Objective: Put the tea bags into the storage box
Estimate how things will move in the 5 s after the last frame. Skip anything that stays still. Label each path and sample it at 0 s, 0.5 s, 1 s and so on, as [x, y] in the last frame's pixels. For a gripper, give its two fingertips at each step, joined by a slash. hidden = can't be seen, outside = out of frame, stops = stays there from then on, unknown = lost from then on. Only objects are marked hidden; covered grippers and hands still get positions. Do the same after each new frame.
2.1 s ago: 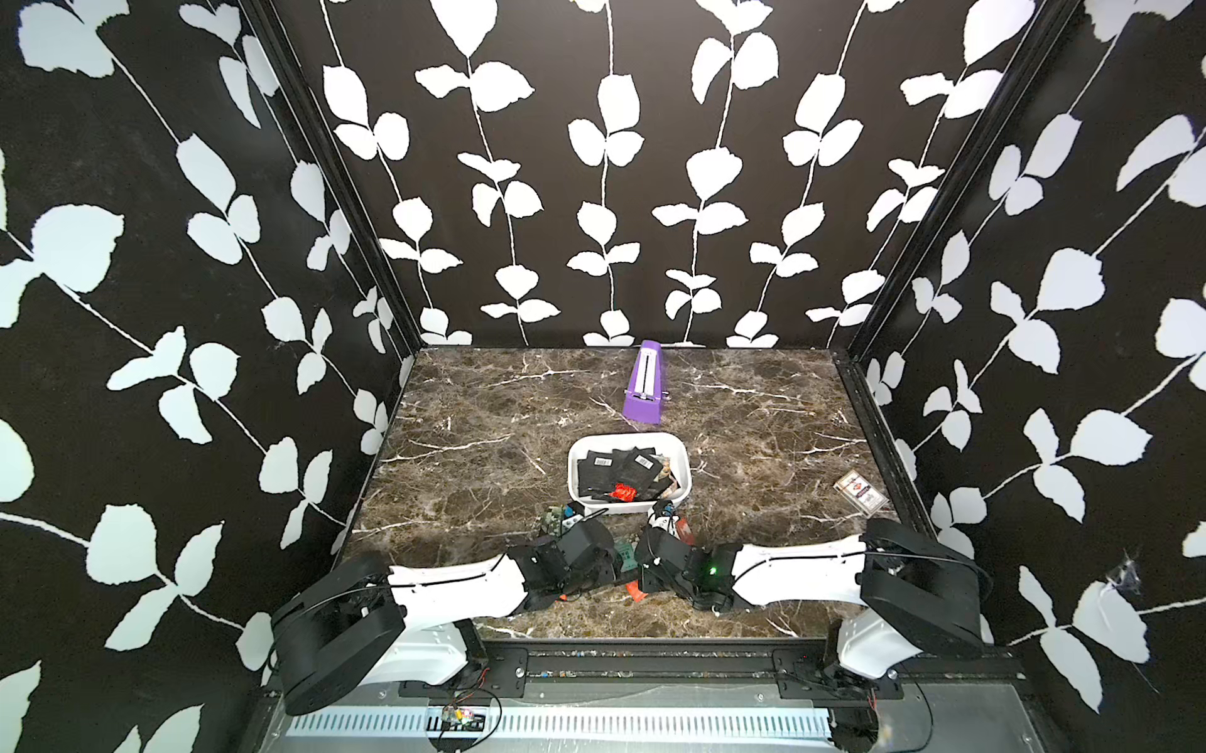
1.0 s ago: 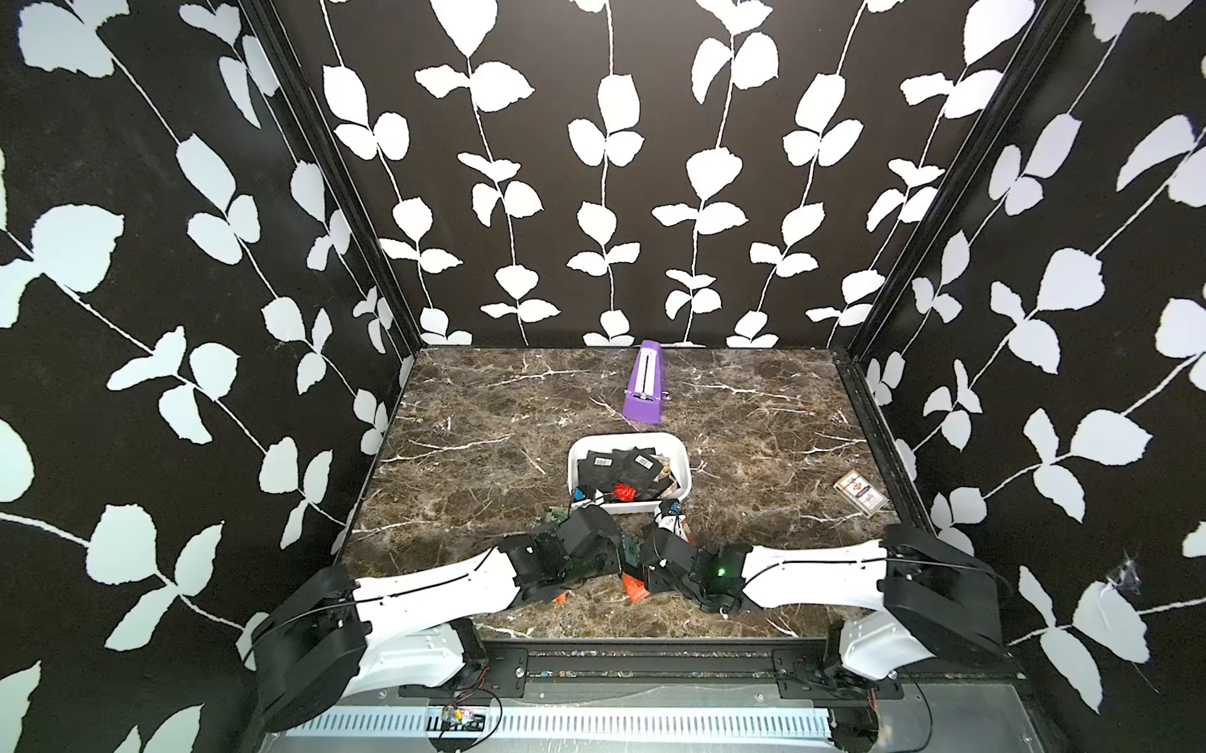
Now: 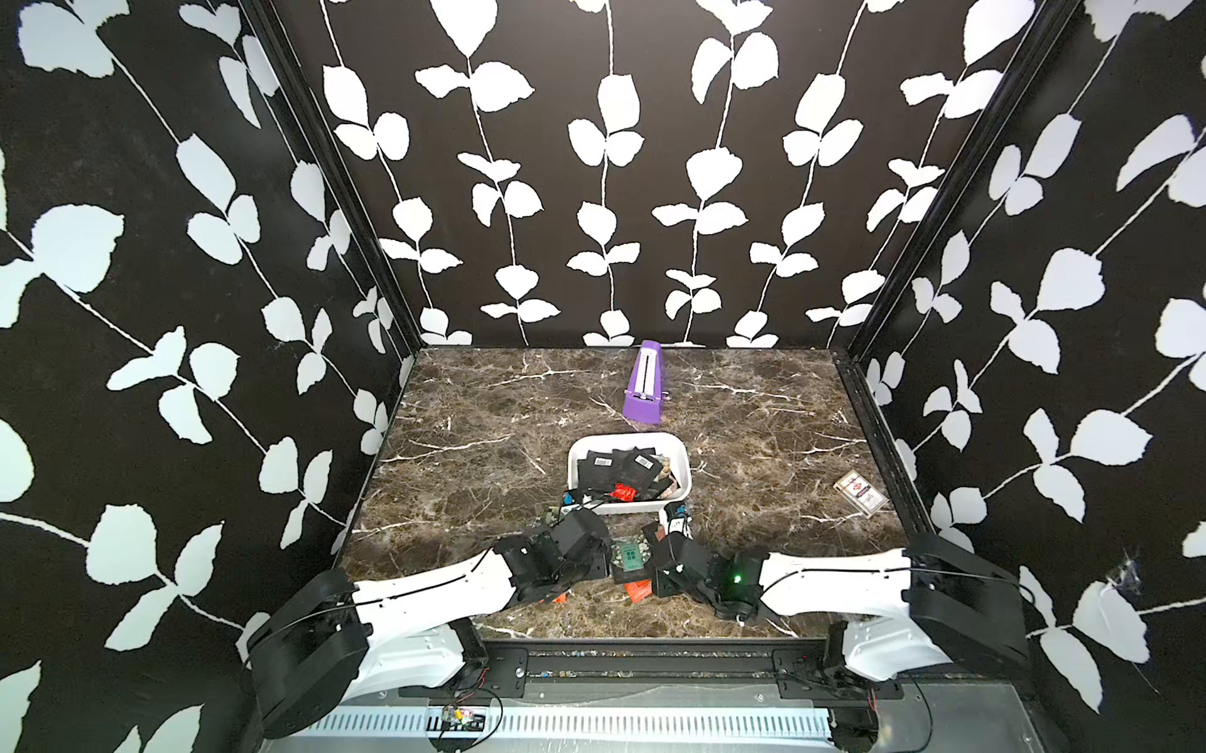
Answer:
black tea bag with green label: [629, 555] [631, 555] [631, 555] [629, 555] [629, 553] [627, 553] [622, 545] [628, 514] [639, 476] stops
robot's left gripper: [596, 554]/[611, 552] [604, 555]/[622, 551] [611, 560]/[622, 556] [620, 555]/[624, 554] [625, 555]/[625, 555] [620, 553]/[620, 553] [618, 545]/[618, 545] [625, 507]/[625, 507] [634, 460]/[634, 460] [602, 449]/[624, 444] [595, 474]/[607, 473]
robot's right gripper: [654, 561]/[654, 561] [647, 558]/[647, 558] [646, 560]/[646, 560] [642, 559]/[642, 559] [640, 558]/[640, 558] [646, 560]/[646, 560] [651, 551]/[657, 551] [696, 534]/[705, 534] [709, 548]/[719, 549] [699, 551]/[714, 553] [680, 556]/[698, 559]

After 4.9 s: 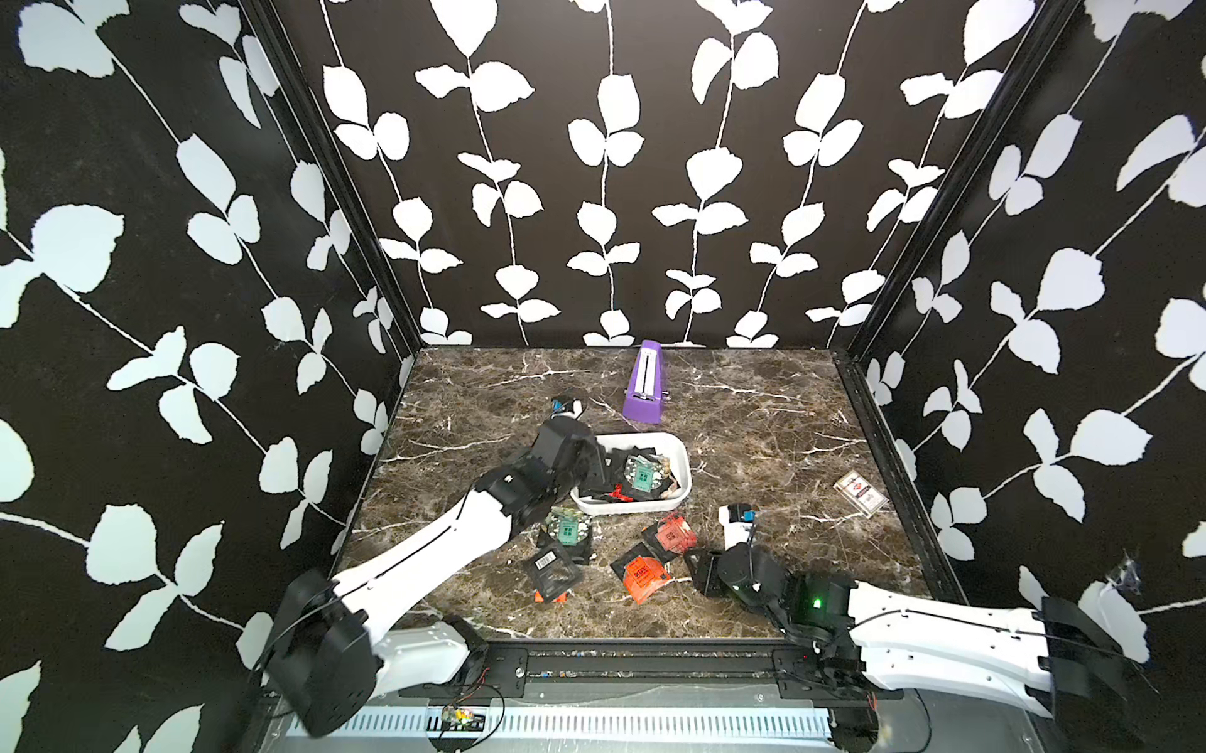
black tea bag with orange label: [639, 572] [639, 572] [641, 572] [642, 574] [643, 574] [642, 574] [638, 574] [634, 567] [653, 519] [660, 473] [634, 465]
robot's left gripper: [591, 453]/[604, 451] [616, 555]/[622, 555] [632, 567]/[632, 567] [628, 567]/[628, 567] [628, 566]/[628, 566] [628, 566]/[629, 566] [626, 566]/[626, 566] [601, 543]/[605, 543] [560, 511]/[588, 508] [549, 543]/[576, 538] [551, 550]/[576, 544]
robot's right gripper: [684, 554]/[702, 556] [669, 568]/[687, 570] [663, 575]/[680, 577] [659, 575]/[676, 577] [651, 575]/[669, 577] [651, 572]/[664, 574] [652, 572]/[653, 573] [647, 563]/[647, 563] [664, 507]/[664, 507] [675, 457]/[675, 457] [636, 462]/[636, 462]

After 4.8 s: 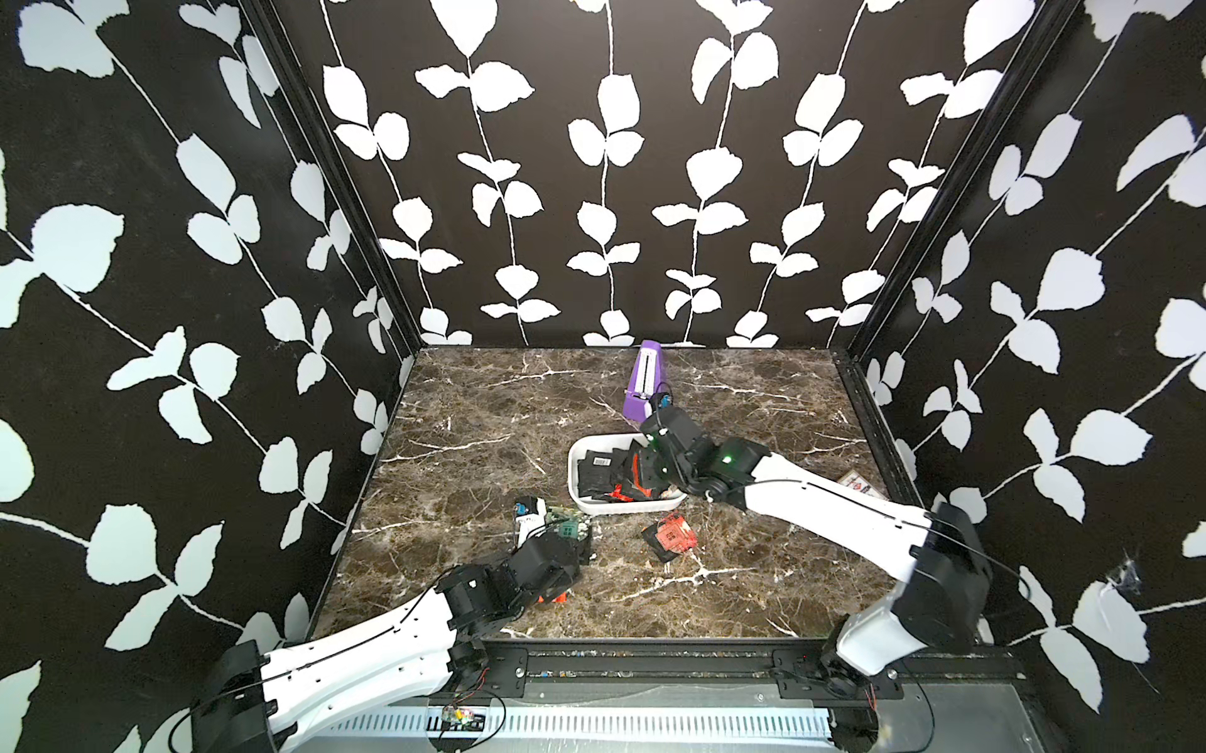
black tea bag with red label: [669, 537] [669, 537] [669, 537] [670, 537] [674, 537] [676, 538] [676, 538] [675, 536] [677, 538] [688, 537] [682, 488]
robot's left gripper: [551, 549]/[577, 543] [551, 550]/[576, 544] [547, 546]/[575, 540] [607, 533]/[618, 532] [661, 534]/[662, 534] [668, 532]/[668, 532] [662, 539]/[662, 539] [661, 540]/[661, 540] [660, 541]/[660, 541] [630, 531]/[638, 532] [575, 507]/[596, 509]
robot's right gripper: [644, 458]/[644, 458] [638, 448]/[638, 448] [668, 446]/[689, 445] [713, 504]/[731, 506] [709, 531]/[722, 536] [697, 539]/[710, 544] [689, 538]/[702, 543] [678, 534]/[690, 538] [680, 536]/[682, 537] [699, 532]/[699, 532] [691, 482]/[691, 482]

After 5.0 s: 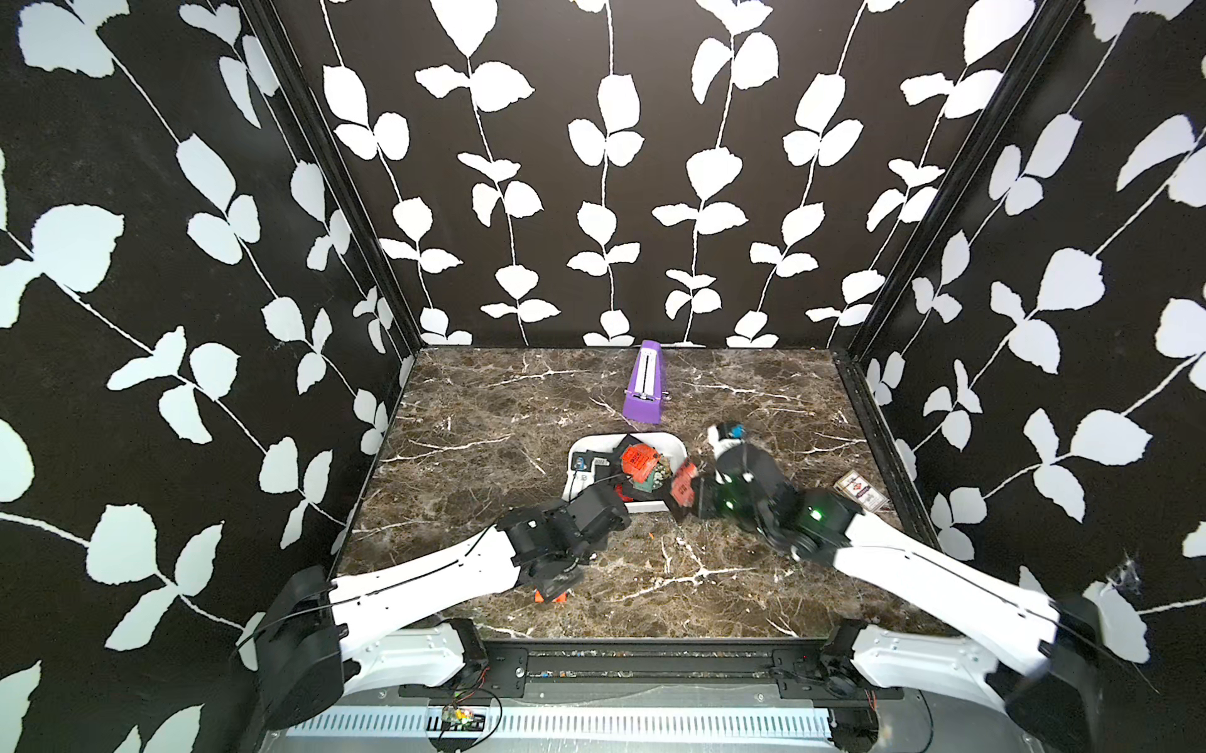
black tea bag with red label: [682, 488] [620, 456] [611, 463] [603, 470] stops
black tea bag with barcode: [552, 572] [552, 572] [552, 572] [552, 572] [552, 572] [552, 572] [572, 573] [604, 574] [636, 567] stops
red-orange foil tea bag: [552, 587] [552, 587] [552, 587] [552, 587] [552, 587] [552, 587] [565, 586] [586, 584] [603, 579] stops
black tea bag with barcode: hidden [573, 544] [573, 544] [573, 544] [573, 544] [573, 544] hidden hidden [601, 538] hidden hidden
robot's left gripper: [575, 507]/[596, 509] [532, 518]/[565, 516] [525, 545]/[563, 539] [526, 556]/[563, 549] [521, 568]/[562, 561] [518, 572]/[564, 564] [540, 570]/[579, 564] [580, 572]/[614, 572] [577, 548]/[620, 547] [595, 557]/[623, 557] [614, 558]/[634, 559]
robot's right gripper: [691, 482]/[691, 482] [626, 447]/[626, 447] [617, 450]/[630, 449] [648, 450]/[668, 448] [636, 512]/[654, 508] [630, 535]/[648, 532] [636, 538]/[654, 536] [651, 539]/[669, 539] [651, 552]/[665, 551] [654, 560]/[655, 560] [658, 566]/[658, 566]

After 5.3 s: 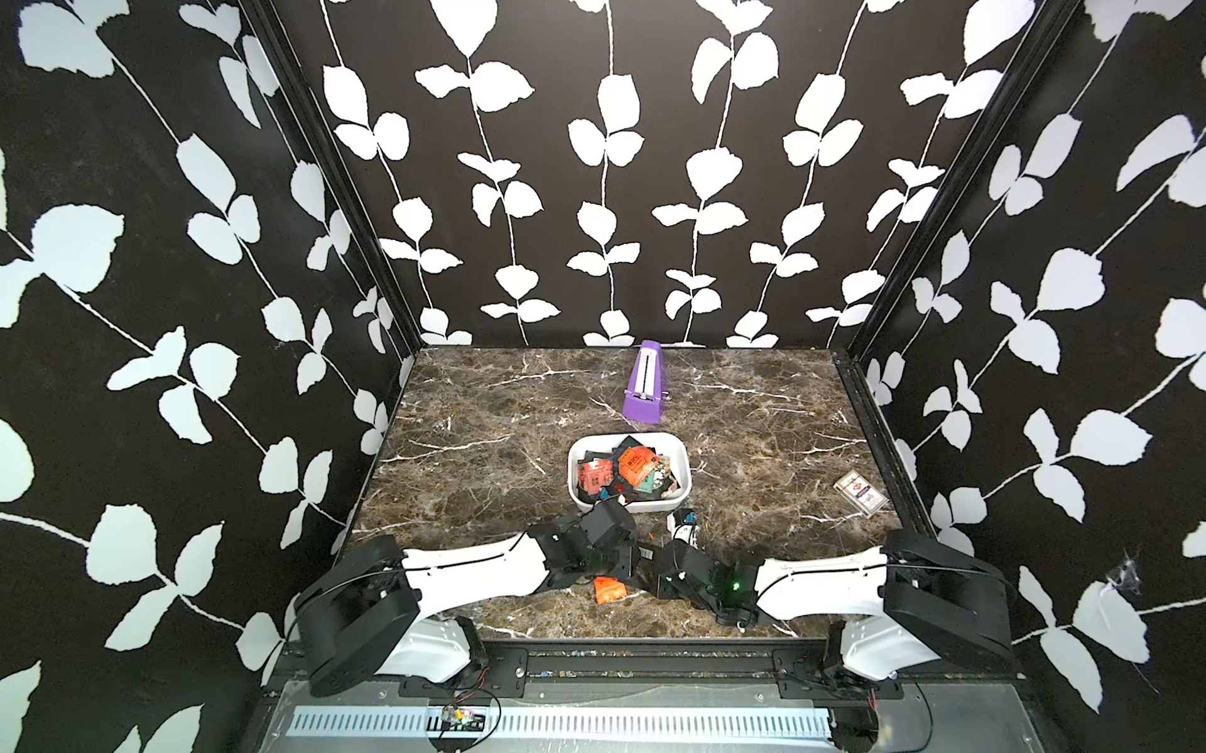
black tea bag with barcode: [644, 565] [643, 565] [644, 566] [645, 548] [645, 511] [651, 489] [656, 467] [665, 471] stops
robot's left gripper: [620, 554]/[639, 555] [620, 556]/[636, 557] [633, 556]/[634, 556] [633, 553]/[633, 553] [638, 472]/[639, 472] [652, 456]/[652, 456] [639, 452]/[660, 454] [581, 443]/[611, 447] [565, 527]/[586, 527] [572, 550]/[592, 548] [582, 561]/[600, 559]
robot's right gripper: [655, 567]/[655, 567] [653, 568]/[653, 568] [651, 567]/[651, 567] [668, 564]/[669, 564] [704, 541]/[707, 541] [703, 551]/[706, 551] [698, 554]/[704, 554] [693, 553]/[702, 553] [667, 547]/[678, 546] [648, 559]/[661, 558] [626, 569]/[641, 567]

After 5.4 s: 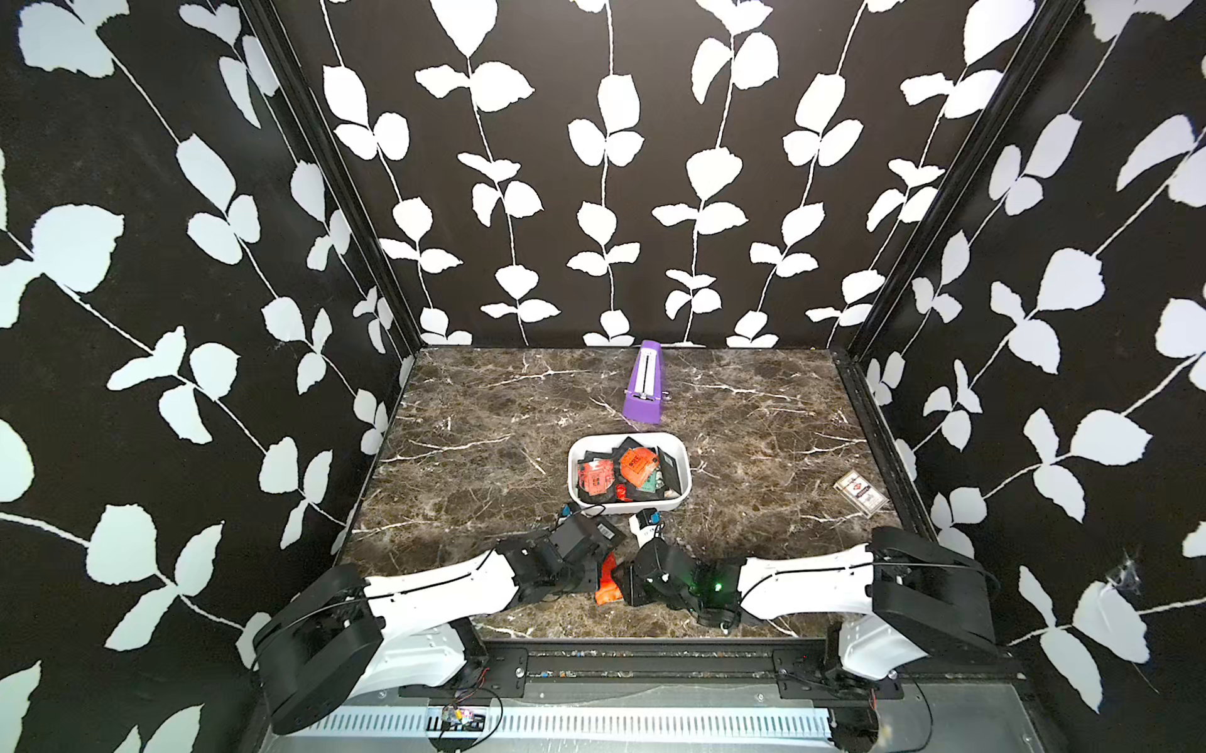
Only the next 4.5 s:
red-orange foil tea bag: [607, 578] [607, 578] [609, 574] [615, 568] [639, 553] [661, 533] [658, 495] [631, 462] [637, 457] [639, 456]
robot's left gripper: [585, 572]/[599, 571] [593, 571]/[602, 570] [596, 569]/[602, 568] [584, 568]/[597, 566] [572, 539]/[599, 538] [551, 528]/[584, 524] [544, 536]/[576, 531] [546, 540]/[576, 534] [542, 539]/[572, 534] [545, 522]/[568, 517]
robot's right gripper: [612, 575]/[626, 573] [610, 579]/[622, 578] [611, 578]/[613, 578] [618, 576]/[618, 576] [644, 561]/[644, 561] [667, 540]/[667, 540] [666, 494]/[666, 494] [629, 456]/[629, 456] [638, 451]/[658, 449] [661, 465]/[680, 465]

